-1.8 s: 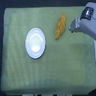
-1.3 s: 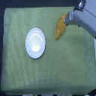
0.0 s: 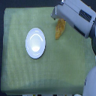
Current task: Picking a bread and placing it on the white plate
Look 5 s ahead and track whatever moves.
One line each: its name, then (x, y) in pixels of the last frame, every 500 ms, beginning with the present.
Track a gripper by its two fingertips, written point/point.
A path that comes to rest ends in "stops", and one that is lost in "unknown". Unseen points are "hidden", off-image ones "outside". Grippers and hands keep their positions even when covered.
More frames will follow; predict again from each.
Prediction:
golden bread loaf: (60, 27) (60, 27) (60, 27) (60, 27) (61, 27) (62, 27) (63, 28) (62, 28) (61, 27) (61, 27) (61, 29)
robot gripper: (54, 19)/(65, 20) (55, 21)/(65, 22) (55, 22)/(65, 23) (55, 22)/(65, 23) (55, 22)/(65, 23) (58, 23)/(67, 24) (59, 24)/(68, 25) (59, 24)/(67, 24) (59, 23)/(65, 23) (60, 23)/(64, 23) (60, 25)/(64, 25)

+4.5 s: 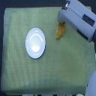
golden bread loaf: (61, 27) (61, 29) (56, 32) (45, 38) (36, 41) (33, 42) (33, 42) (32, 42) (32, 42) (41, 40) (41, 40)
robot gripper: (60, 23)/(64, 23) (60, 25)/(64, 25) (55, 28)/(60, 28) (43, 33)/(48, 33) (34, 37)/(39, 37) (31, 39)/(36, 39) (30, 39)/(36, 39) (29, 39)/(36, 39) (29, 39)/(37, 39) (27, 38)/(39, 38) (28, 35)/(40, 35)

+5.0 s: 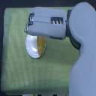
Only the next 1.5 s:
robot gripper: (28, 35)/(40, 35) (33, 27)/(45, 28) (40, 22)/(53, 23) (46, 21)/(58, 22)

